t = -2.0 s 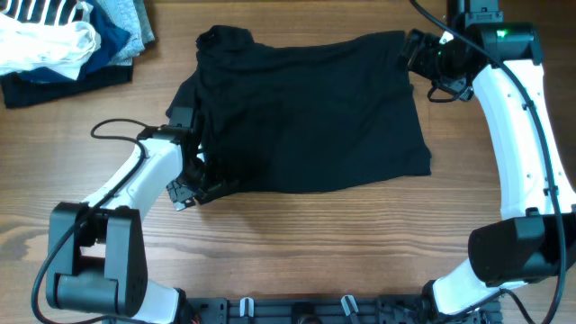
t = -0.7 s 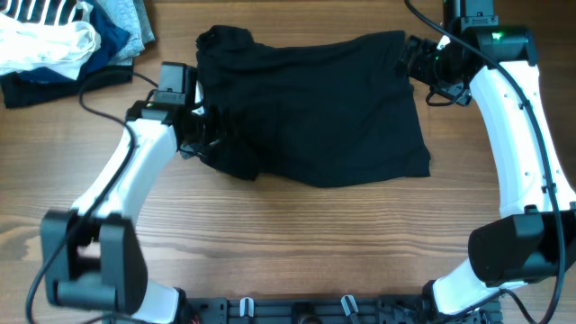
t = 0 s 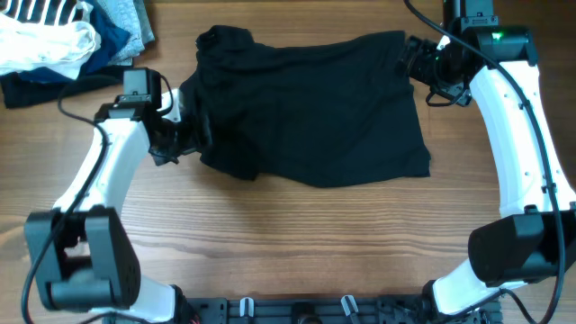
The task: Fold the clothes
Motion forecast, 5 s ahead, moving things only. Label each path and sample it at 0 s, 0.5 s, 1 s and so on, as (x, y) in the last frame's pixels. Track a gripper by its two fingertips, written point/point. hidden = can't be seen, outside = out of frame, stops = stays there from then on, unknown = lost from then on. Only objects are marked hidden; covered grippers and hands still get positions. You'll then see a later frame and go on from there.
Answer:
black t-shirt: (304, 111) (304, 111) (304, 111) (304, 111) (304, 111) (304, 111) (304, 111) (304, 111) (304, 114) (303, 121) (304, 135)
robot's left gripper: (181, 150)/(216, 138) (204, 159)/(225, 154) (213, 156)/(213, 156) (201, 156)/(201, 156) (201, 156)/(201, 156) (201, 157)/(201, 156) (201, 157)/(201, 157) (201, 158)/(201, 158) (197, 168)/(197, 168) (207, 196)/(207, 196) (217, 209)/(217, 209)
robot's right gripper: (400, 68)/(444, 88) (400, 71)/(444, 91) (394, 108)/(437, 127) (409, 148)/(446, 173) (406, 151)/(437, 174) (406, 160)/(432, 181) (405, 165)/(428, 184) (413, 173)/(413, 173) (423, 181)/(423, 182) (436, 178)/(437, 178) (441, 172)/(442, 172)

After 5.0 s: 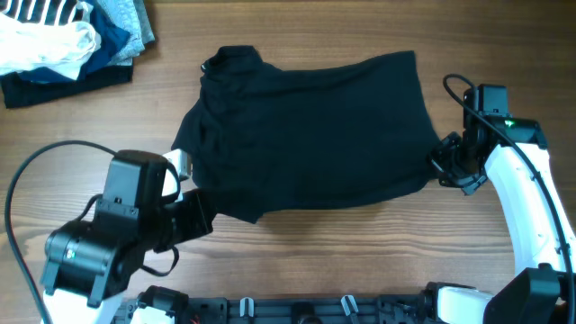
black t-shirt: (304, 135) (308, 127) (309, 123) (310, 122) (310, 121) (310, 121) (310, 121) (309, 122) (306, 125) stops
robot's left gripper: (217, 209)/(217, 209) (212, 183)/(212, 183) (192, 144)/(193, 144) (198, 123)/(198, 123) (181, 133)/(219, 115) (200, 166)/(219, 158) (223, 170)/(223, 170) (208, 171)/(209, 171) (196, 174)/(197, 174) (188, 176)/(191, 174) (165, 174)/(194, 156)
robot's right gripper: (441, 172)/(442, 172) (442, 153)/(442, 154) (439, 147)/(439, 148) (435, 145)/(435, 146) (423, 127)/(447, 156) (424, 139)/(424, 139) (415, 151)/(415, 152) (412, 158)/(412, 158) (417, 165)/(417, 165) (424, 171)/(428, 175) (431, 163)/(445, 174)

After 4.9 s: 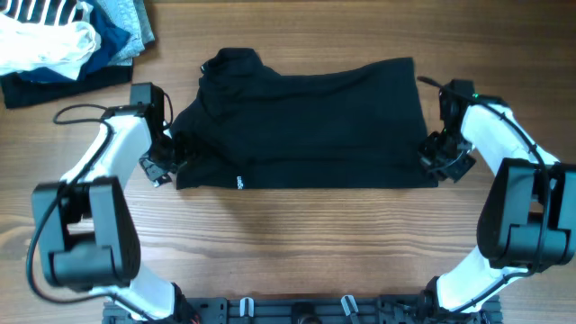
robot's left gripper: (168, 177)/(195, 160) (182, 165)/(214, 146) (209, 161)/(240, 143) (222, 152)/(238, 142) (230, 142)/(231, 141) (230, 120)/(236, 116) (211, 115)/(241, 100) (208, 158)/(241, 138) (214, 153)/(244, 135) (216, 152)/(244, 135) (218, 143)/(244, 128)
robot's right gripper: (431, 172)/(438, 177) (417, 136)/(452, 162) (415, 136)/(451, 160) (415, 135)/(451, 159) (415, 135)/(451, 159) (415, 135)/(451, 159) (413, 134)/(449, 158) (412, 129)/(447, 153) stops

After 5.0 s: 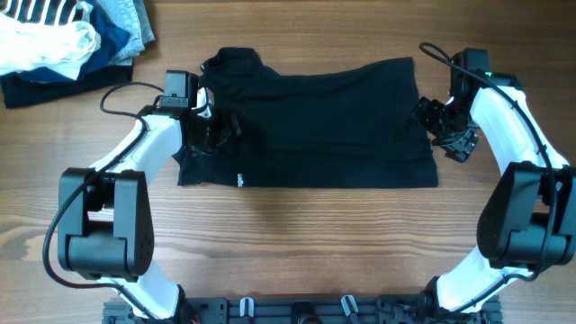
robot's left gripper: (218, 143)/(244, 128) (223, 143)/(245, 129) (228, 130)/(242, 122) (230, 106)/(243, 100) (217, 101)/(247, 87) (217, 92)/(245, 79) (214, 78)/(244, 65) (211, 80)/(243, 67) (211, 87)/(243, 72) (211, 88)/(243, 73) (211, 80)/(244, 68)
robot's right gripper: (411, 128)/(446, 153) (411, 129)/(446, 153) (411, 131)/(446, 155) (410, 134)/(446, 158) (406, 137)/(441, 161) (399, 134)/(433, 159) (398, 139)/(430, 164) (402, 141)/(425, 159) (408, 146)/(417, 154) (415, 139)/(415, 140) (412, 127)/(441, 153)

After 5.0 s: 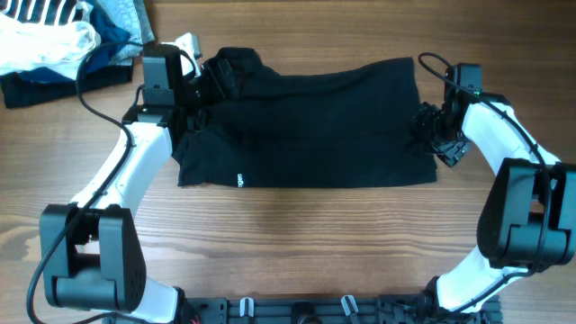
robot's left gripper: (211, 80)/(244, 68) (213, 61)/(241, 47) (207, 66)/(234, 46) (205, 67)/(228, 45) (210, 66)/(225, 49) (212, 71)/(226, 56) (218, 68)/(218, 68) (218, 68)/(218, 68) (217, 68)/(218, 67) (218, 68)/(218, 68) (214, 58)/(214, 58)
robot's right gripper: (412, 127)/(441, 153) (431, 45)/(468, 71) (432, 27)/(468, 51) (414, 47)/(448, 70) (413, 45)/(446, 67) (413, 45)/(446, 67) (414, 39)/(446, 61) (397, 46)/(426, 61) (379, 59)/(402, 66) (401, 66)/(401, 66) (408, 70)/(408, 70)

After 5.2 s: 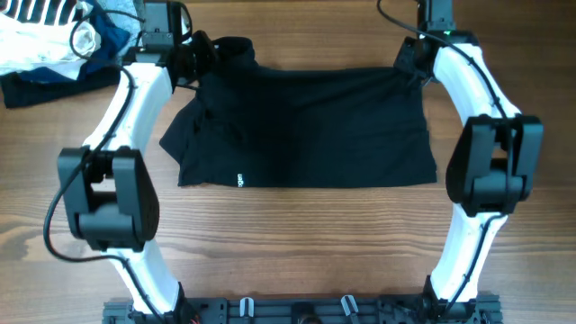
black t-shirt: (301, 124) (301, 138) (300, 145) (300, 146) (300, 146) (300, 146) (300, 146) (300, 146) (301, 146) (301, 147) (301, 153)
robot's left gripper: (211, 57)/(211, 57) (209, 101)/(209, 101) (199, 125)/(199, 125) (189, 142)/(194, 139) (188, 122)/(216, 109) (223, 113)/(251, 103) (230, 130)/(231, 130) (186, 145)/(189, 144) (179, 112)/(179, 112) (249, 108)/(250, 108) (227, 143)/(228, 143)
robot's right gripper: (414, 65)/(414, 65) (418, 88)/(419, 88) (420, 105)/(421, 105) (422, 120)/(423, 120) (401, 119)/(442, 133) (397, 116)/(437, 130) (396, 116)/(436, 130) (394, 119)/(433, 134) (385, 112)/(405, 120) (374, 121)/(384, 124) (380, 142)/(390, 146)

